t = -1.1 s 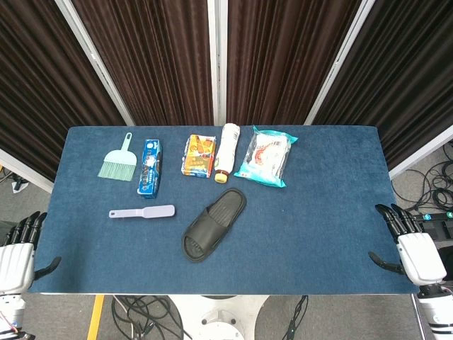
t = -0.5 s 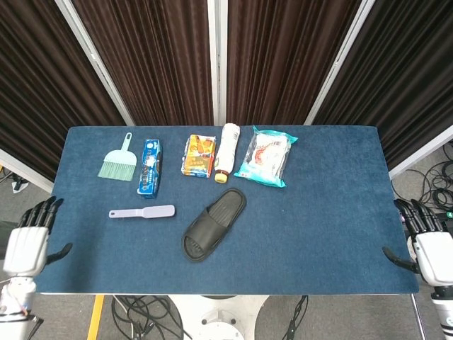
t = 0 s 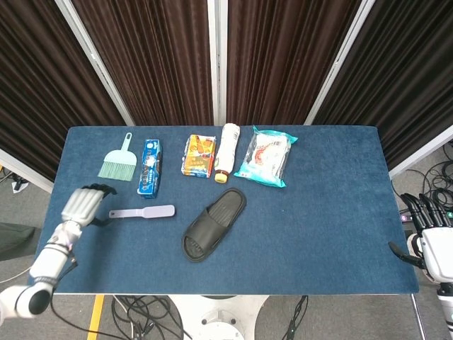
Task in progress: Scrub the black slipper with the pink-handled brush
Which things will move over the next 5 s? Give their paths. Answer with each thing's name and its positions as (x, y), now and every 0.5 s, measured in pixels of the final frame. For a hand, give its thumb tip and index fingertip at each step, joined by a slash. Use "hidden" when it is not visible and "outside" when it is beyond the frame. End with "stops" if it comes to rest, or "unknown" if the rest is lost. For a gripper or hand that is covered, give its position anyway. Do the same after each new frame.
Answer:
lilac-pink handled brush: (144, 212) (144, 212) (144, 212) (145, 213) (145, 214) (147, 205) (153, 201) (170, 238) (177, 240) (179, 234) (181, 230)
left robot hand: (108, 222)/(115, 192) (123, 224)/(130, 201) (128, 229)/(134, 207) (129, 232)/(134, 211) (135, 232)/(138, 215) (140, 219)/(138, 207) (147, 214)/(143, 201) (159, 244)/(163, 232) (164, 245)/(169, 234) (168, 239)/(172, 228) (171, 235)/(175, 225)
right robot hand: (389, 243)/(401, 195) (389, 242)/(400, 195) (389, 243)/(400, 196) (389, 244)/(401, 197) (389, 244)/(401, 198) (388, 244)/(399, 197) (370, 242)/(372, 196) (313, 235)/(292, 194) (256, 217)/(222, 191) (244, 216)/(213, 195) (241, 216)/(214, 197)

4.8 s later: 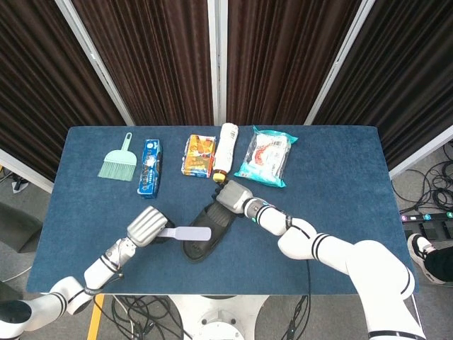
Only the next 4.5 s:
lilac-pink handled brush: (180, 233) (184, 226) (185, 237) (183, 232) (182, 237) (182, 233) (182, 237) (176, 241) (158, 219) (155, 219)
black slipper: (212, 225) (214, 226) (213, 228) (213, 229) (213, 229) (213, 230) (214, 231) (217, 231) stops
left robot hand: (169, 238)/(173, 227) (173, 231)/(177, 221) (175, 242)/(179, 232) (173, 237)/(177, 225) (171, 241)/(177, 230) (171, 238)/(176, 227) (172, 242)/(177, 231) (165, 246)/(170, 234) (146, 228)/(150, 213) (142, 227)/(148, 197)
right robot hand: (239, 216)/(213, 196) (243, 217)/(216, 197) (242, 219)/(215, 199) (242, 220)/(215, 200) (243, 220)/(215, 200) (243, 220)/(215, 201) (243, 221)/(216, 201) (246, 222)/(218, 202) (254, 217)/(220, 189) (287, 205)/(259, 166)

